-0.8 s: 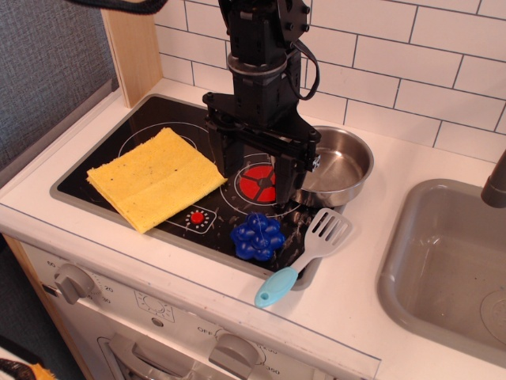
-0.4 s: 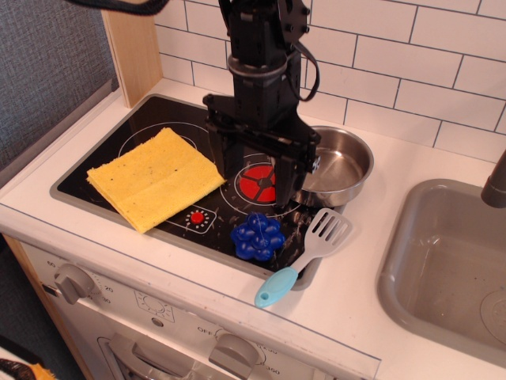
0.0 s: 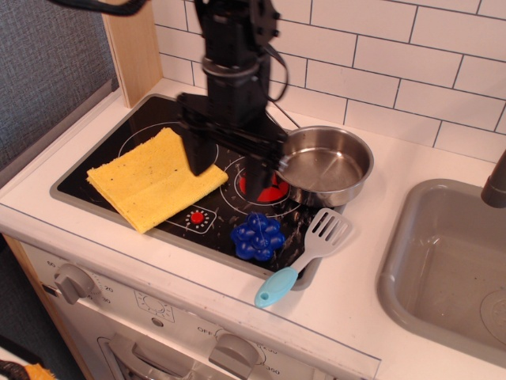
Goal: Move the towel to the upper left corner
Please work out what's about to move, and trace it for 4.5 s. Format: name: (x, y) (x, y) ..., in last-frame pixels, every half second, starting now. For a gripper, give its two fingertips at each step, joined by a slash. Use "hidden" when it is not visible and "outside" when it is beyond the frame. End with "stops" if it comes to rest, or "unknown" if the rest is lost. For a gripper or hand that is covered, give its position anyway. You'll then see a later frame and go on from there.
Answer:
yellow folded towel: (156, 179) (156, 179) (156, 179) (158, 175) (166, 158) (173, 133) (172, 127) stops
black robot gripper: (198, 174)/(252, 200) (148, 159)/(201, 178) (121, 161)/(171, 177) (128, 173)/(174, 189) (139, 160)/(183, 172) (146, 136)/(191, 143) (145, 131)/(191, 134) (139, 98)/(187, 100) (132, 97)/(183, 101) (132, 107)/(185, 114)

